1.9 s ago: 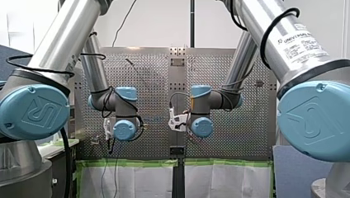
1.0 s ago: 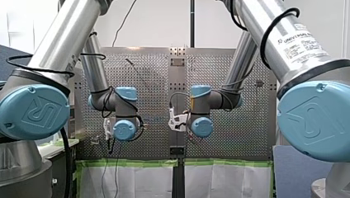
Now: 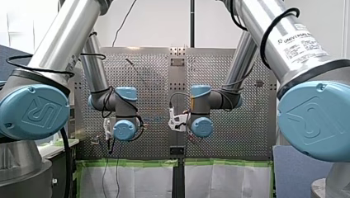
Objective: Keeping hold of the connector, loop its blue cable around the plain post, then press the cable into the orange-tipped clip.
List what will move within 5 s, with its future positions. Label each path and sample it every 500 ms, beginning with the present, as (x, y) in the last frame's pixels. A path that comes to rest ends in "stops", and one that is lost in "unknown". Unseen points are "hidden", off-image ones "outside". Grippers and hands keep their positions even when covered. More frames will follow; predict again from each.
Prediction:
robot's left gripper: (137, 121) (137, 121) (137, 121) (137, 121) (137, 121) (137, 121) (137, 121) (135, 125) stops

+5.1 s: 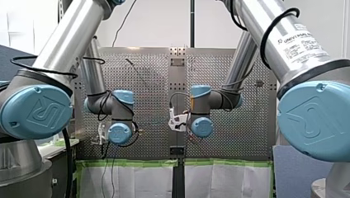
blue cable with connector: (123, 142) (121, 139) (121, 132) (118, 121) (114, 112) (109, 109) (106, 107) (105, 108) (105, 110) (106, 113) (114, 114)
robot's left gripper: (133, 127) (130, 121) (131, 107) (127, 86) (122, 61) (116, 46) (112, 44) (114, 45) (109, 50) (114, 63) (117, 68)
robot's right gripper: (188, 117) (191, 118) (186, 99) (183, 72) (182, 54) (179, 51) (177, 54) (176, 54) (175, 60) (175, 61) (176, 76)

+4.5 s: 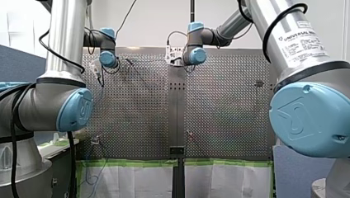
blue cable with connector: (106, 113) (114, 114) (121, 116) (125, 114) (128, 110) (131, 109) (134, 109) (137, 108) stops
robot's left gripper: (114, 63) (117, 68) (121, 75) (119, 77) (120, 76) (121, 80) (119, 81) stops
robot's right gripper: (175, 61) (176, 76) (178, 89) (177, 108) (178, 127) (180, 144) (191, 159) (201, 177) outside (215, 196) (213, 182)

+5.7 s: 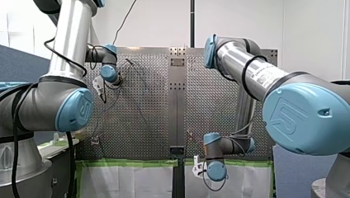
robot's left gripper: (117, 82) (117, 82) (117, 82) (117, 82) (117, 82) (117, 84) (115, 87) (115, 81) (114, 77) (114, 72) (112, 72)
robot's right gripper: (216, 169) (217, 156) (211, 136) (212, 127) (212, 137) stops

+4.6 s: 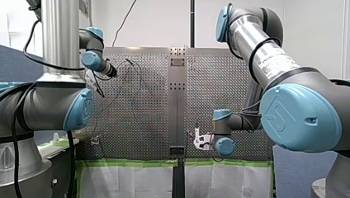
robot's left gripper: (114, 73) (111, 68) (111, 46) (120, 44) (127, 45) (127, 40) (126, 49) (126, 49) (122, 50) (115, 49) (115, 49)

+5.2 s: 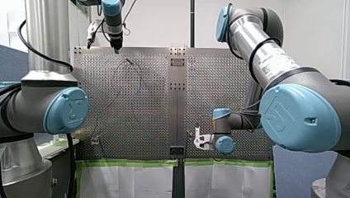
robot's left gripper: (118, 49) (132, 51) (145, 58) (145, 67) (144, 66) (147, 69) (145, 69) (143, 71) (145, 76) (144, 85) (139, 88)

